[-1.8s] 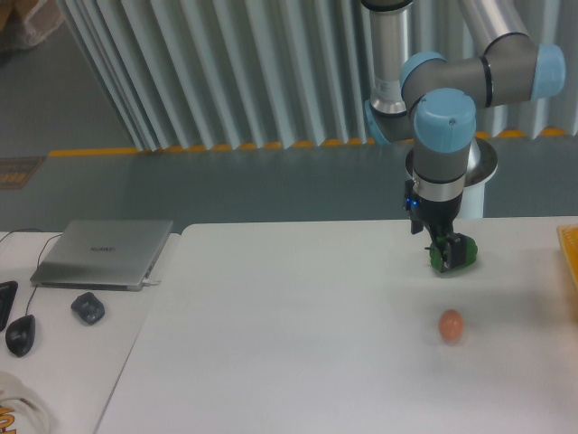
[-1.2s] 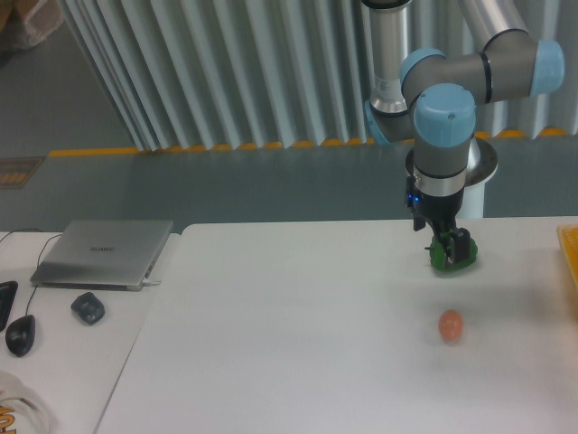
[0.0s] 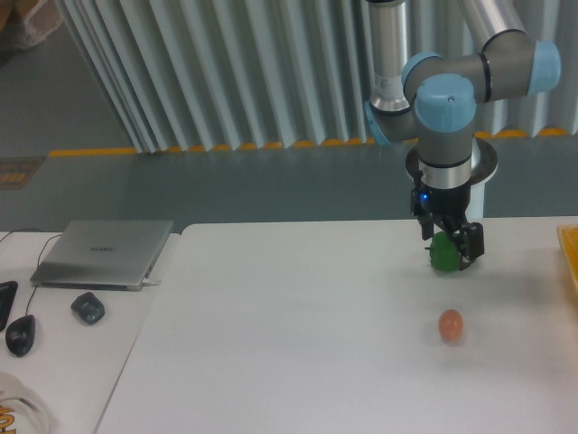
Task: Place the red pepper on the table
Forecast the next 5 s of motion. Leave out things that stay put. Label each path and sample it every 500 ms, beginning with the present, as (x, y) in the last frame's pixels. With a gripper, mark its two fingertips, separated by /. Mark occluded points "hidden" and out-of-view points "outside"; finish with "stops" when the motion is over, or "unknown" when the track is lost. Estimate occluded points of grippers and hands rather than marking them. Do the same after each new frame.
gripper: (463, 267)/(429, 240) (527, 256)/(481, 234) (573, 247)/(517, 232) outside/(551, 243) outside/(566, 244) outside/(572, 241) outside outside outside outside outside

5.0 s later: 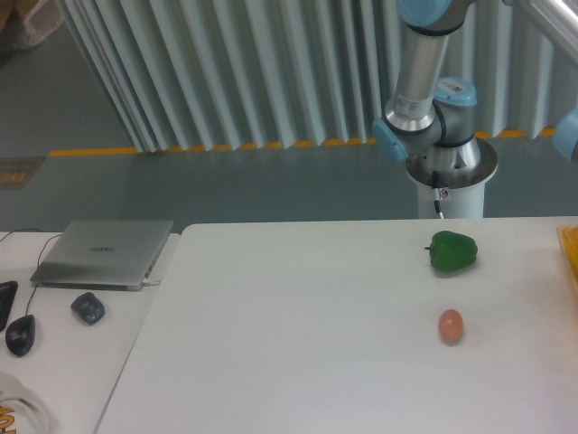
gripper: outside outside outside outside outside outside outside outside outside outside outside/(564, 254)

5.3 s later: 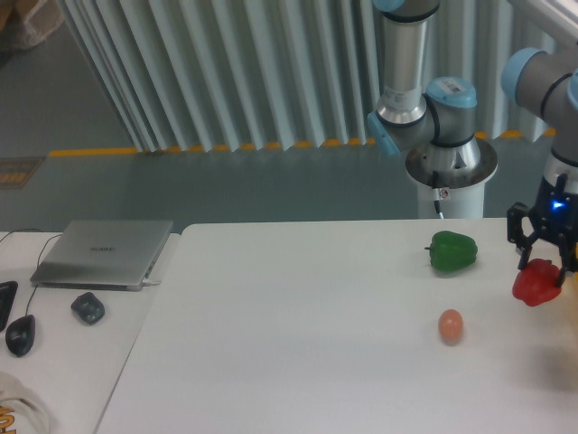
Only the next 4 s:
red bell pepper: (536, 282) (512, 307) (487, 332) (484, 359) (508, 387) (531, 415) (545, 430) stops
gripper: (556, 283)/(523, 269) (524, 299)/(493, 286) (491, 329)/(462, 319) (490, 352)/(459, 349) (491, 354)/(451, 349) (496, 352)/(445, 345) (493, 330)/(451, 307) (504, 314)/(466, 285) (468, 306)/(438, 273)

